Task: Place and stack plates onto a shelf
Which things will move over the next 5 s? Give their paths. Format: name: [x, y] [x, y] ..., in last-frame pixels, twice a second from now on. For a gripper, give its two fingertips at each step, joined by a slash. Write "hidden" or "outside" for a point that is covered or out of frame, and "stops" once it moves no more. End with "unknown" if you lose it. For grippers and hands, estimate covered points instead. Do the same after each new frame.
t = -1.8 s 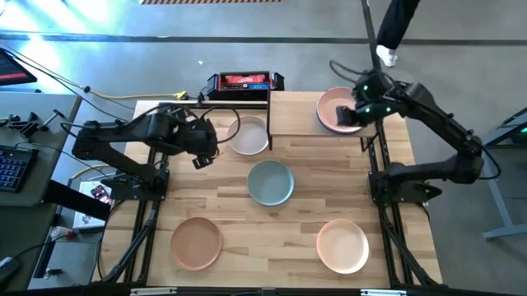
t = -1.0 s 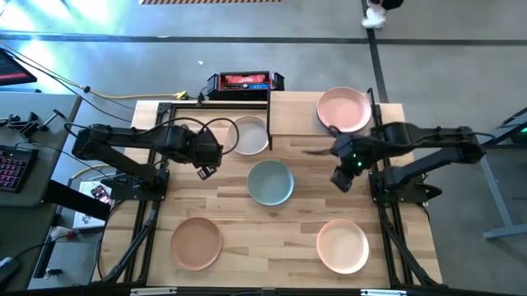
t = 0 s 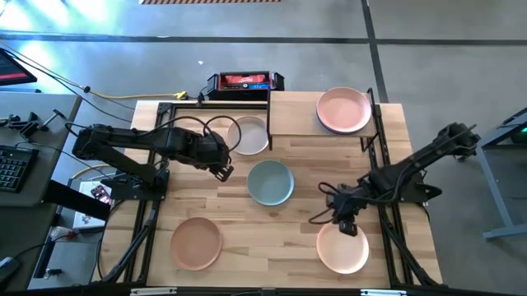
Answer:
peach plate: [343, 246] [343, 246] [343, 246] [341, 248] [337, 250] [314, 233] [289, 187] [284, 137] [291, 105] [294, 102] [292, 112]
robot's left gripper: [216, 160]/[221, 164] [216, 162]/[222, 165] [216, 162]/[222, 165] [216, 161]/[222, 165] [217, 161]/[221, 165] [217, 161]/[221, 165] [217, 156]/[220, 161] [216, 145]/[218, 151] [214, 140]/[217, 146] [212, 136]/[216, 141] [212, 136]/[216, 141]
robot's right gripper: [333, 223]/[333, 218] [333, 225]/[332, 219] [333, 224]/[332, 219] [334, 224]/[334, 224] [334, 226]/[334, 226] [319, 211]/[319, 211] [299, 170]/[299, 170] [302, 117]/[302, 117] [316, 93]/[316, 93] [315, 93]/[315, 93] [312, 104]/[312, 104]

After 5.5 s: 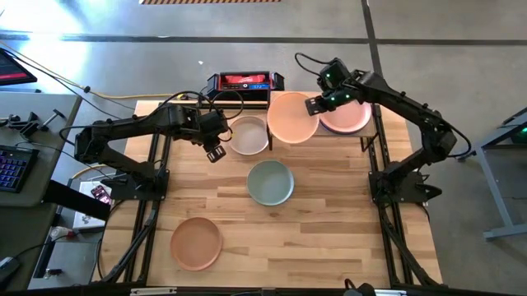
robot's left gripper: [212, 136]/[216, 141] [212, 136]/[216, 141] [212, 136]/[216, 141] [212, 136]/[216, 141] [213, 136]/[216, 141] [212, 136]/[216, 141] [213, 137]/[216, 142] [214, 137]/[216, 143] [224, 142]/[224, 148] [232, 142]/[231, 147] [236, 146]/[235, 152]
robot's right gripper: [313, 108]/[313, 108] [314, 111]/[314, 111] [317, 109]/[317, 109] [316, 99]/[316, 99] [314, 100]/[314, 100] [312, 97]/[313, 97] [310, 99]/[312, 98] [294, 114]/[296, 113] [287, 121]/[289, 119] [295, 119]/[297, 117] [296, 116]/[298, 114]

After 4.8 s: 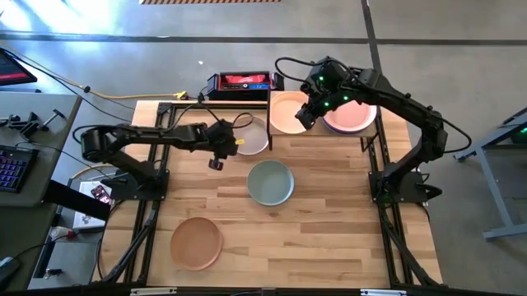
grey-beige plate: [249, 135] [249, 135] [249, 135] [240, 131] [236, 129] [240, 130] [245, 143] [246, 148] [246, 146] [246, 144] [250, 140]
robot's left gripper: [234, 145]/[232, 151] [235, 149]/[234, 154] [235, 149]/[233, 153] [232, 152]/[232, 152] [227, 147]/[227, 147] [226, 149]/[226, 149] [228, 163]/[228, 163] [229, 166]/[229, 166] [229, 164]/[229, 164] [231, 161]/[231, 161] [232, 159]/[231, 162]
robot's right gripper: [296, 116]/[298, 114] [296, 116]/[298, 114] [296, 116]/[298, 114] [296, 116]/[298, 114] [294, 120]/[296, 119] [289, 130]/[294, 127] [275, 143]/[281, 140] [271, 143]/[276, 140] [268, 143]/[271, 141] stops

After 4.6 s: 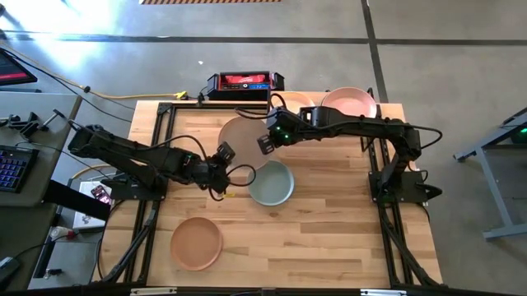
grey-beige plate: [246, 144] [250, 139] [254, 134] [262, 126] [282, 107] [295, 98] [295, 102] [294, 106] stops
robot's left gripper: [231, 160]/[231, 160] [232, 157]/[230, 161] [231, 150]/[230, 156] [230, 146]/[229, 152] [226, 134]/[226, 140] [223, 126]/[224, 133] [221, 122]/[222, 128] stops
robot's right gripper: [269, 140]/[269, 140] [270, 139]/[270, 139] [275, 131]/[275, 131] [285, 117]/[285, 117] [308, 96]/[308, 96] [320, 90]/[320, 90] [317, 97]/[317, 97] [315, 100]/[315, 100] stops

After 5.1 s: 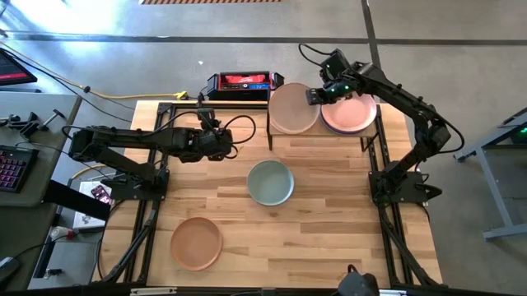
robot's left gripper: [221, 121]/[222, 128] [221, 121]/[222, 128] [221, 121]/[223, 127] [224, 120]/[225, 126] [224, 121]/[226, 128] [225, 122]/[226, 128] [225, 122]/[226, 128] [225, 122]/[227, 128] [218, 132]/[221, 138] [207, 141]/[210, 146] [193, 143]/[197, 148]
robot's right gripper: [315, 101]/[315, 101] [313, 99]/[316, 99] [307, 121]/[309, 120] [306, 124]/[309, 123] [302, 132]/[306, 130] [300, 128]/[304, 127] [301, 131]/[304, 129] [298, 135]/[301, 134] [292, 167]/[295, 165] [289, 186]/[293, 184] [295, 187]/[298, 185]

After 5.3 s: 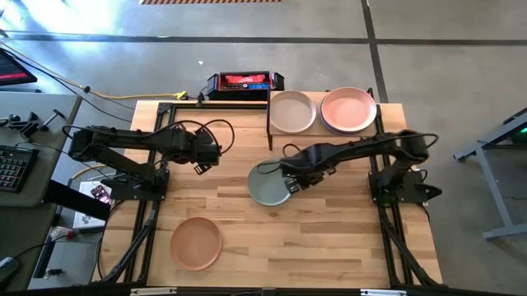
teal plate: [270, 183] [270, 183] [270, 183] [270, 183] [270, 183] [270, 184] [270, 187] [271, 186] [272, 181] [274, 157] [278, 125]
robot's right gripper: [304, 184]/[308, 182] [304, 183]/[307, 183] [294, 185]/[297, 185] [292, 186]/[295, 186] [291, 183]/[294, 184] [289, 183]/[292, 184] [290, 183]/[290, 183] [290, 183]/[290, 183] [292, 173]/[292, 173] [295, 148]/[295, 148] [304, 106]/[304, 106]

